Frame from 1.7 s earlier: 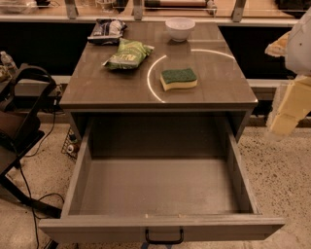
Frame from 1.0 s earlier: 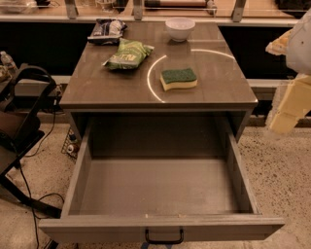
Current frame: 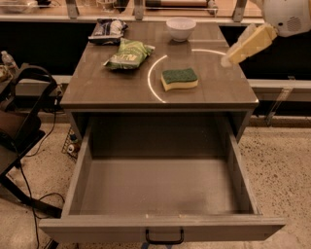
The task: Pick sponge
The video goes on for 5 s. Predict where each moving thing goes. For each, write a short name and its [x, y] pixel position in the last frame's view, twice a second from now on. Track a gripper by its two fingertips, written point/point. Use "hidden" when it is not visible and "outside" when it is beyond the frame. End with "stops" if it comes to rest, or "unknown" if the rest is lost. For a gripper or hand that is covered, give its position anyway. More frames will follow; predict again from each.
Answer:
green and yellow sponge: [179, 79] [179, 79] [179, 79] [179, 79] [179, 79] [179, 79] [179, 79] [176, 81] [169, 85] [164, 86] [164, 85]
robot gripper: [225, 63]/[245, 0] [220, 60]/[239, 0] [214, 56]/[232, 0] [204, 64]/[219, 13] [196, 75]/[209, 33] [188, 87]/[200, 47] [184, 95]/[194, 60] [183, 99]/[188, 71] [182, 97]/[185, 78] [181, 95]/[183, 81] [181, 94]/[183, 81]

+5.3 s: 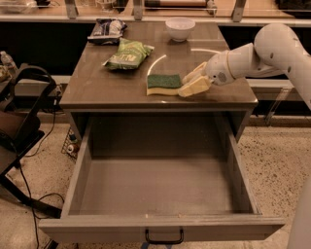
green and yellow sponge: [164, 85] [164, 84] [164, 84] [164, 84] [164, 84] [163, 83] [162, 80] [161, 80] [160, 80] [177, 58] [193, 40]
robot gripper: [181, 93]/[183, 81] [182, 94]/[186, 75] [183, 99]/[196, 61] [176, 95]/[187, 58] [166, 92]/[177, 60] [161, 90]/[169, 65] [159, 86]/[163, 70] [159, 86]/[162, 70] [158, 86]/[161, 71] [175, 65]/[179, 47] [191, 48]/[195, 27]

